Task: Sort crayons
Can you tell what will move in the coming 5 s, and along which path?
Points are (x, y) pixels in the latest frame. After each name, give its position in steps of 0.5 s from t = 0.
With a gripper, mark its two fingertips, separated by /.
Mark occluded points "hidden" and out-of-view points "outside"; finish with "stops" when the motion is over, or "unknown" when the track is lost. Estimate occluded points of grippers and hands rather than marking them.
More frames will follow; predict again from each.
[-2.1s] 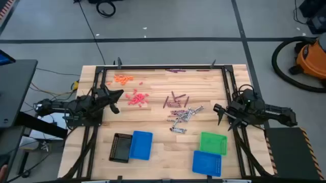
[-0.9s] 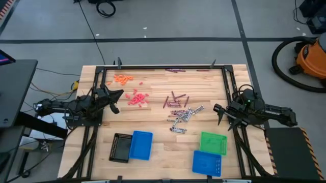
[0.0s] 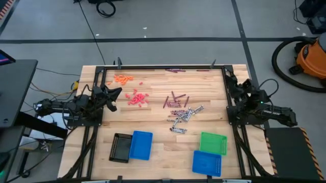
robot's left gripper: (122, 88)/(122, 89) (120, 89)/(120, 90) (126, 90)/(126, 91) (131, 93)/(132, 97) (131, 92)/(133, 98) stops
robot's right gripper: (228, 82)/(225, 75) (226, 75)/(225, 70) (202, 79)/(204, 74) (174, 89)/(177, 82) (164, 98)/(167, 91) (161, 106)/(164, 99) (167, 111)/(169, 104) (187, 115)/(188, 108) (196, 114)/(197, 109) (182, 116)/(183, 111) (176, 120)/(176, 115)

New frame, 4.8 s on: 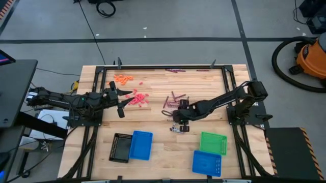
robot's right gripper: (178, 119)/(178, 114) (175, 121)/(175, 116) (180, 121)/(180, 116) (180, 118)/(180, 117) (180, 116)/(180, 114) (187, 124)/(187, 123) (204, 138)/(205, 136) (211, 143)/(212, 142) (213, 141)/(213, 140) (213, 143)/(213, 140) (211, 138)/(212, 134)

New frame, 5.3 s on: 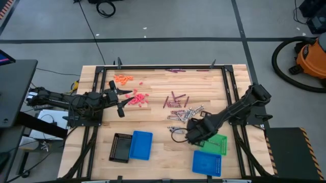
robot's left gripper: (133, 91)/(134, 97) (133, 92)/(135, 97) (133, 92)/(135, 97) (133, 92)/(135, 97) (133, 92)/(135, 97) (133, 92)/(135, 97) (132, 90)/(134, 95) (130, 81)/(133, 86) (127, 75)/(131, 80) stops
robot's right gripper: (198, 130)/(199, 126) (181, 126)/(183, 122) (180, 121)/(182, 116) (182, 120)/(183, 116) (185, 117)/(185, 116) (184, 115)/(185, 114) (201, 134)/(201, 133) (211, 140)/(211, 139) (214, 146)/(215, 144) (214, 145)/(216, 142) (205, 134)/(207, 131)

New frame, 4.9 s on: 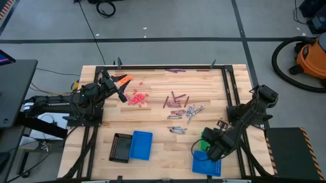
silver crayon: (174, 117) (174, 117) (174, 117) hidden (174, 117) (174, 117) (177, 117) (186, 124) (196, 132) (207, 140) (212, 145)
robot's left gripper: (127, 75)/(131, 80) (130, 79)/(133, 84) (133, 81)/(135, 86) (134, 86)/(136, 92) stops
robot's right gripper: (211, 137)/(212, 134) (187, 129)/(188, 126) (175, 121)/(176, 118) (172, 121)/(172, 118) (174, 121)/(175, 118) (175, 119)/(176, 119) (175, 117)/(175, 117) (188, 126)/(188, 125) (206, 139)/(206, 138) (215, 142)/(216, 141) (213, 141)/(214, 140)

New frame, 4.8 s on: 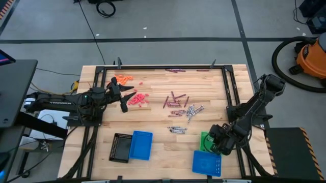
robot's left gripper: (134, 87)/(136, 92) (134, 88)/(136, 93) (134, 88)/(136, 93) (134, 87)/(136, 92) (134, 85)/(136, 91) (130, 74)/(133, 80) (128, 68)/(131, 72) (138, 76)/(141, 80) (142, 85)/(144, 89) (148, 90)/(149, 94) (150, 92)/(151, 96)
robot's right gripper: (214, 142)/(214, 141) (213, 141)/(214, 139) (213, 141)/(214, 139) (208, 142)/(209, 140) (194, 118)/(195, 116) (186, 104)/(187, 103) (178, 98)/(178, 97) (176, 93)/(176, 92) (176, 98)/(177, 96) (174, 98)/(175, 96) (170, 95)/(172, 93)

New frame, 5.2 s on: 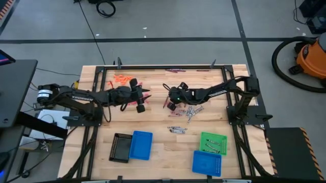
robot's right gripper: (169, 96)/(171, 93) (170, 94)/(172, 91) (174, 97)/(176, 95) (175, 97)/(176, 96) (173, 104)/(174, 102) (182, 134)/(182, 132) (192, 147)/(192, 146) (202, 161)/(203, 159) (204, 163)/(205, 160) (204, 162)/(206, 158) (193, 142)/(194, 137)

